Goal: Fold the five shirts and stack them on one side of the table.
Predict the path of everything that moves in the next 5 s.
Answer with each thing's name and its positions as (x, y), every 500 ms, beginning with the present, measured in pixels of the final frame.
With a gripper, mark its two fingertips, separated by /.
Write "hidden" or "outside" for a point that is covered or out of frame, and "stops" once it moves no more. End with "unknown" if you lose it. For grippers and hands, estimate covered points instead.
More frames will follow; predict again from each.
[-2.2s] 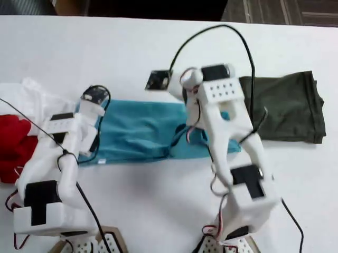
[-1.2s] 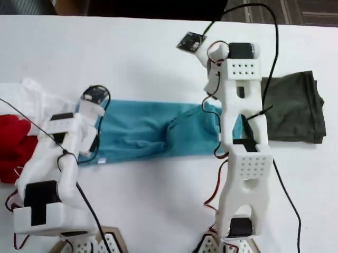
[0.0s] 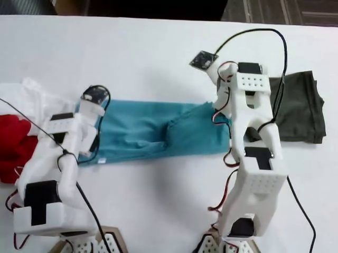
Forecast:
left gripper: (86, 149)/(91, 150) (86, 149)/(91, 150) (86, 149)/(90, 150) (86, 149)/(91, 150) (86, 149)/(91, 150) (86, 149)/(91, 150) (86, 149)/(91, 150) (78, 142)/(84, 143) (71, 135)/(81, 136) (68, 135)/(91, 135) (72, 141)/(88, 142)
right gripper: (223, 116)/(230, 110) (191, 127)/(197, 122) (184, 131)/(191, 125) (194, 125)/(199, 120) (207, 116)/(211, 112) (206, 123)/(211, 120) (224, 125)/(228, 122) (230, 129)/(235, 125) (235, 134)/(240, 130) (235, 140)/(240, 136) (237, 143)/(241, 138)

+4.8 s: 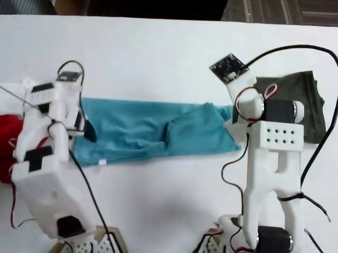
teal shirt: (155, 131) (146, 134) (132, 133) (149, 132) (166, 132) (168, 135) (169, 141) (171, 149) stops
left gripper: (71, 140)/(95, 142) (73, 142)/(78, 143) (68, 133)/(73, 133) (118, 126)/(122, 129) (160, 126)/(164, 130) (170, 128)/(176, 133) (158, 116)/(171, 124) (116, 110)/(133, 118) (80, 117)/(100, 121) (76, 124)/(96, 127) (73, 130)/(93, 133)
right gripper: (236, 141)/(241, 137) (238, 144)/(242, 140) (242, 163)/(247, 159) (248, 183)/(253, 180) (250, 194)/(256, 192) (250, 194)/(256, 192) (250, 194)/(256, 192) (240, 175)/(247, 172) (222, 145)/(230, 141) (213, 143)/(223, 137) (204, 140)/(215, 133)

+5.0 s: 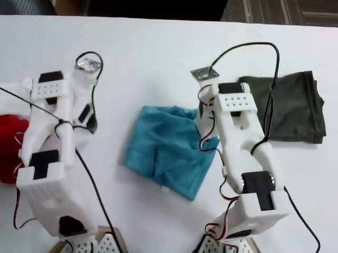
teal shirt: (171, 149) (170, 149) (170, 149) (171, 143) (171, 136) (172, 130) (170, 130) stops
left gripper: (73, 130)/(93, 133) (73, 130)/(93, 133) (73, 130)/(92, 133) (73, 131)/(93, 135) (74, 132)/(93, 136) (74, 134)/(94, 138) (68, 134)/(87, 137) (54, 150)/(71, 150) (46, 175)/(63, 174) (48, 177)/(64, 177) (48, 177)/(64, 177)
right gripper: (204, 140)/(215, 133) (203, 144)/(211, 139) (202, 148)/(206, 145) (203, 135)/(207, 132) (203, 123)/(207, 120) (203, 110)/(208, 107) (198, 107)/(203, 102) (179, 111)/(187, 104) (157, 122)/(164, 115) (158, 133)/(165, 127) (170, 148)/(174, 144)

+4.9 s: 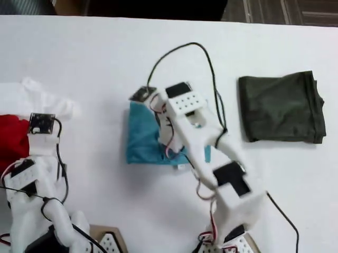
teal shirt: (170, 132) (170, 132) (170, 132) (169, 133) (169, 134) (169, 135) (169, 135) (174, 135) stops
right gripper: (170, 150)/(174, 147) (170, 138)/(175, 134) (163, 135)/(168, 131) (166, 137)/(171, 133) (185, 148)/(189, 144) (194, 157)/(198, 153) (187, 163)/(192, 159) (198, 159)/(202, 156) (203, 143)/(208, 139) (183, 126)/(188, 122) (163, 115)/(167, 111)

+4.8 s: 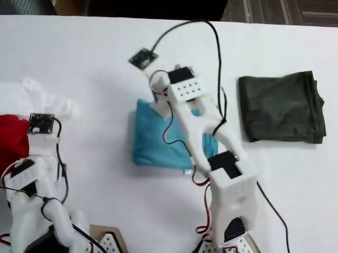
right gripper: (163, 117)/(168, 113) (162, 112)/(167, 108) (160, 106)/(165, 103) (168, 105)/(173, 101) (188, 110)/(193, 106) (201, 110)/(208, 106) (199, 111)/(206, 107) (198, 109)/(203, 106) (198, 111)/(205, 107) (199, 119)/(209, 112) (196, 124)/(206, 118)

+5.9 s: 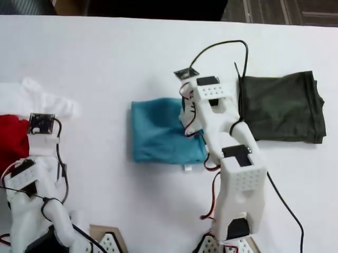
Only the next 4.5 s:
teal shirt: (171, 131) (177, 126) (183, 122) (235, 104) (267, 96) (281, 95) (282, 98) stops
right gripper: (189, 132)/(198, 127) (196, 124)/(203, 120) (203, 115)/(208, 112) (252, 107)/(256, 104) (286, 102)/(291, 99) (302, 103)/(306, 101) (308, 103)/(315, 99) (292, 101)/(299, 98) (271, 108)/(277, 106) (269, 119)/(275, 117)

